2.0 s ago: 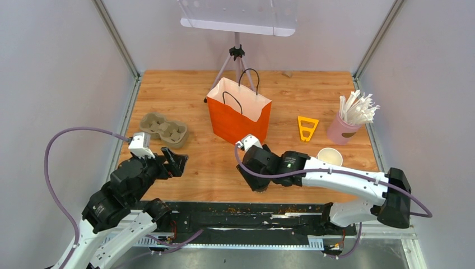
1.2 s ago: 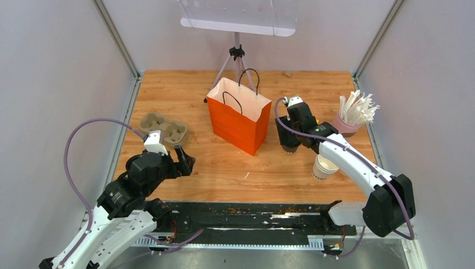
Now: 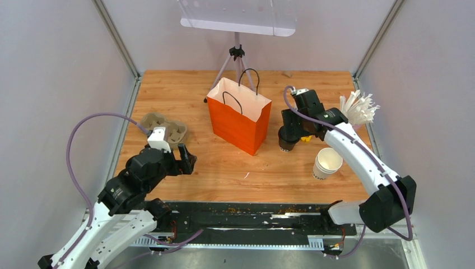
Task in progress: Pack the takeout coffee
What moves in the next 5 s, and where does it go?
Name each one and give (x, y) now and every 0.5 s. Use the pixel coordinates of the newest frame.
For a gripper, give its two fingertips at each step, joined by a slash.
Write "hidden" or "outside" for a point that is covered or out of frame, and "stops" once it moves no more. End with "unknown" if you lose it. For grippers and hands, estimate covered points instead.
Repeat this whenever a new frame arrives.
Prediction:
white paper cup: (327, 161) (327, 161) (327, 161) (327, 161) (328, 159) (330, 157) (331, 156) (331, 148) (308, 150) (270, 163) (241, 176)
robot's left gripper: (174, 157)/(195, 157) (171, 152)/(192, 156) (171, 152)/(191, 156) (170, 152)/(191, 156) (169, 152)/(190, 156) (169, 152)/(190, 156) (169, 153)/(190, 156) (174, 154)/(195, 158) (173, 156)/(195, 156) (169, 161)/(191, 157) (164, 161)/(186, 156)
robot's right gripper: (288, 134)/(307, 130) (314, 145)/(326, 145) (316, 150)/(324, 150) (316, 153)/(322, 153) (319, 153)/(320, 153) (322, 148)/(323, 148) (320, 149)/(321, 149) (327, 136)/(328, 136) (305, 141)/(306, 141) (258, 173)/(259, 172) (238, 187)/(238, 186)

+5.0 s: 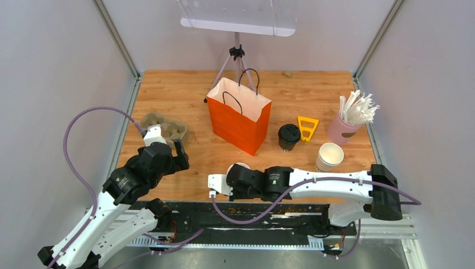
robot's left gripper: (164, 161)/(186, 156) (165, 162)/(186, 157) (166, 162)/(187, 157) (147, 163)/(167, 150) (126, 171)/(137, 157) (122, 173)/(128, 164) (123, 172)/(127, 168) stops
robot's right gripper: (238, 187)/(238, 186) (236, 188)/(236, 187) (236, 192)/(236, 183) (235, 188)/(241, 160) (240, 184)/(249, 157) (240, 186)/(249, 159) (241, 185)/(251, 159) stops

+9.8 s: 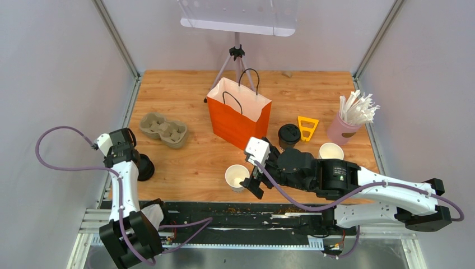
black plastic lid: (139, 165) (139, 165) (138, 164) (138, 162) (138, 156) (146, 148) (179, 139) (203, 143) (214, 143) (223, 136) (223, 141)
robot's left gripper: (124, 170)/(125, 169) (124, 169)/(124, 169) (121, 167)/(121, 167) (124, 163)/(124, 163) (124, 157)/(124, 157) (134, 148)/(134, 148) (168, 136)/(168, 136) (192, 141)/(192, 141) (202, 138)/(202, 138) (213, 133)/(213, 133) (211, 140)/(211, 140)
robot's right gripper: (240, 183)/(252, 156) (240, 182)/(252, 156) (243, 181)/(255, 155) (242, 181)/(254, 155) (235, 179)/(248, 153) (224, 172)/(239, 147) (216, 173)/(228, 147) (215, 174)/(216, 148) (228, 163)/(244, 134) (237, 159)/(252, 132) (224, 159)/(236, 132)

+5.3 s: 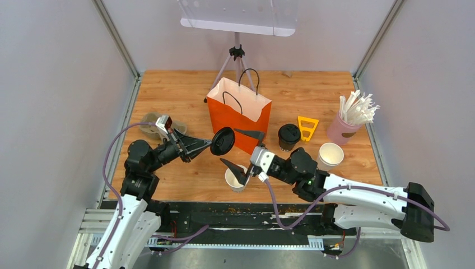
black plastic lid: (223, 141) (221, 140) (221, 138) (227, 147) (228, 148) (220, 148) (218, 149) (218, 149) (218, 149) (217, 151) (211, 143)
robot's left gripper: (211, 141)/(211, 141) (210, 142)/(210, 142) (210, 141)/(210, 141) (210, 142)/(210, 142) (210, 147)/(210, 146) (196, 149)/(200, 146) (201, 156)/(207, 154) (202, 151)/(208, 149) (204, 150)/(207, 149) (208, 151)/(208, 151) (202, 145)/(202, 145)
robot's right gripper: (220, 158)/(233, 130) (214, 156)/(228, 128) (215, 152)/(230, 125) (216, 152)/(229, 128) (220, 158)/(230, 135) (232, 154)/(246, 134) (246, 157)/(261, 138) (250, 157)/(265, 138) (252, 157)/(267, 139) (253, 159)/(268, 141) (249, 165)/(264, 146)

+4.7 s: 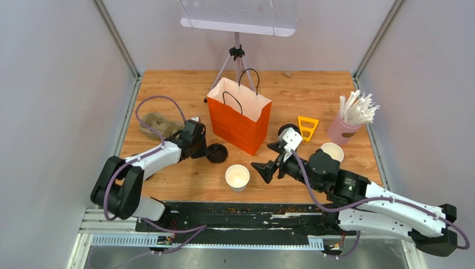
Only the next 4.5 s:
black plastic lid: (217, 153) (211, 137) (224, 140) (235, 152) (237, 152) (235, 151) (237, 147) (241, 149) (239, 162) (237, 175)
robot's left gripper: (207, 153)/(207, 153) (199, 139)/(199, 139) (219, 141)/(219, 141) (230, 152)/(230, 152) (232, 153)/(232, 153) (232, 153)/(232, 153) (231, 154)/(229, 149) (184, 133)/(203, 129) (151, 146)/(172, 142) (143, 153)/(164, 147)
robot's right gripper: (251, 164)/(266, 146) (245, 168)/(260, 146) (242, 169)/(255, 140) (234, 167)/(245, 137) (231, 168)/(241, 139) (229, 165)/(239, 140) (229, 162)/(239, 137) (239, 156)/(253, 137) (232, 175)/(245, 159) (230, 182)/(242, 166)

